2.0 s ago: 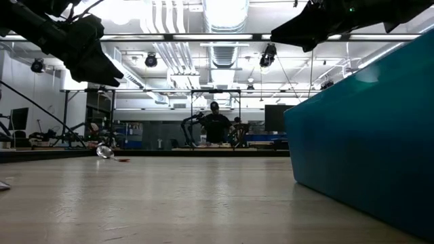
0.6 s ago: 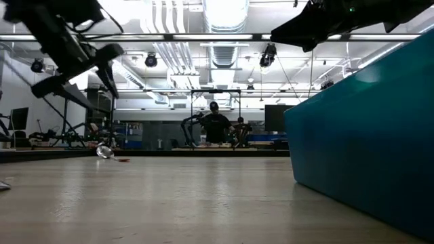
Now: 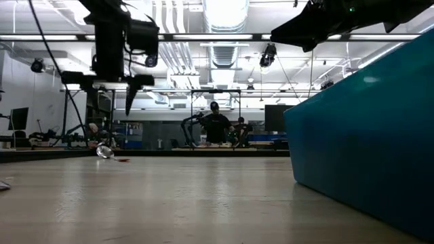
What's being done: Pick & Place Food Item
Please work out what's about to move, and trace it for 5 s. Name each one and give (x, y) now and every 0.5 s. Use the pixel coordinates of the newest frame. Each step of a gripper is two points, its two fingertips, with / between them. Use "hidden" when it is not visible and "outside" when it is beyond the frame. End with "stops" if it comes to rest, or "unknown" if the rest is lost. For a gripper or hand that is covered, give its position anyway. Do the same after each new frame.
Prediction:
spoon with reddish handle: (111, 155) (111, 155) (111, 155) (111, 155) (110, 155) (119, 153) (157, 135) (205, 128) (253, 128) (269, 136) (277, 146)
robot's left gripper: (99, 116)/(126, 115) (90, 141)/(117, 141) (91, 160)/(117, 157) (102, 159)/(116, 157) (109, 159)/(109, 159) (119, 157)/(120, 157) (153, 140)/(153, 140) (201, 126)/(201, 126) (250, 133)/(250, 133) (280, 136)/(280, 136) (288, 149)/(288, 149)

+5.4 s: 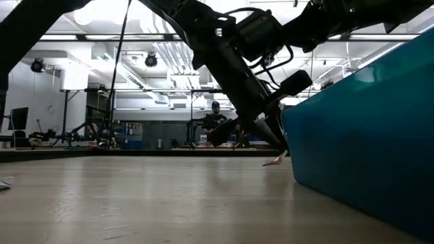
spoon with reddish handle: (283, 153) (282, 157) (282, 161) stops
robot's left gripper: (286, 150)/(286, 150) (284, 151)/(286, 150) (277, 155)/(294, 146) (277, 142)/(296, 132) (250, 105)/(261, 101) (201, 65)/(210, 60) (158, 41)/(158, 36) (129, 26)/(125, 22) (127, 22)/(123, 17) (127, 33)/(122, 29) (126, 41)/(122, 37)

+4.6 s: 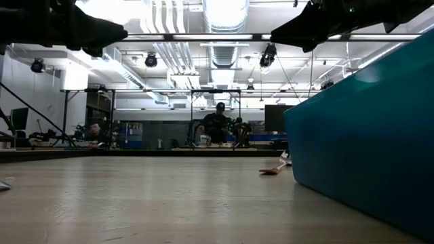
spoon with reddish handle: (281, 164) (281, 164) (281, 164) (281, 164) (281, 164) (281, 164) (281, 164) (281, 164) (281, 164) (280, 162) (272, 142)
robot's left gripper: (127, 33)/(122, 29) (126, 47)/(121, 44) (125, 51)/(120, 48) (124, 57)/(118, 55) (119, 74)/(113, 74) (115, 85)/(108, 86) (113, 90)/(106, 90) stops
robot's right gripper: (270, 36)/(269, 40) (270, 36)/(269, 40) (270, 36)/(269, 40) (270, 35)/(269, 39) (282, 66)/(278, 68) (291, 103)/(280, 102) (288, 141)/(274, 139) (295, 166)/(280, 163) (295, 172)/(281, 169) (290, 172)/(289, 172) (283, 158)/(282, 158)

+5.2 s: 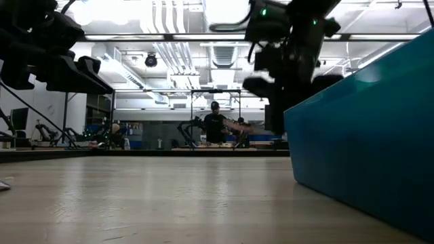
spoon with reddish handle: (268, 132) (291, 81) (346, 66) hidden hidden hidden hidden hidden hidden hidden hidden
robot's left gripper: (112, 91)/(105, 92) (112, 92)/(105, 92) (112, 92)/(105, 93) (111, 92)/(104, 93) (111, 93)/(104, 94) (110, 94)/(103, 95) (109, 96)/(102, 98) stops
robot's right gripper: (276, 138)/(276, 138) (302, 92)/(301, 92) (367, 72)/(366, 72) (419, 103)/(418, 103) (421, 117)/(419, 116) (425, 130)/(424, 130) (430, 130)/(412, 128) (422, 121)/(404, 120) (343, 56)/(333, 60) (260, 10)/(254, 15) (251, 22)/(246, 27)

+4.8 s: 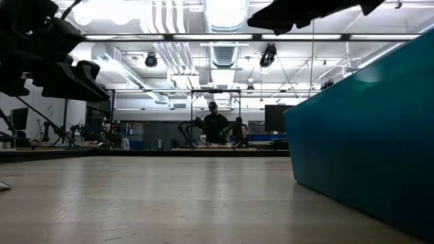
robot's left gripper: (108, 98)/(101, 100) (108, 98)/(101, 99) (108, 98)/(101, 99) (108, 98)/(101, 100) (111, 93)/(105, 92) (110, 89)/(106, 82) (112, 93)/(114, 81) (53, 90)/(64, 80) outside outside outside

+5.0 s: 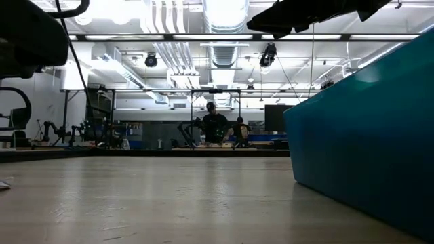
silver metal utensil: (3, 186) (5, 182) (5, 180) (6, 174) (62, 108) (164, 96) (237, 91) (246, 106) (259, 123) (278, 141) (277, 150)
robot's left gripper: outside outside outside outside (93, 101)/(95, 100) (191, 64)/(192, 63) (251, 75)/(252, 74) (257, 94)/(257, 94) (253, 107)/(253, 106) (277, 139)/(277, 139) (271, 156)/(271, 155)

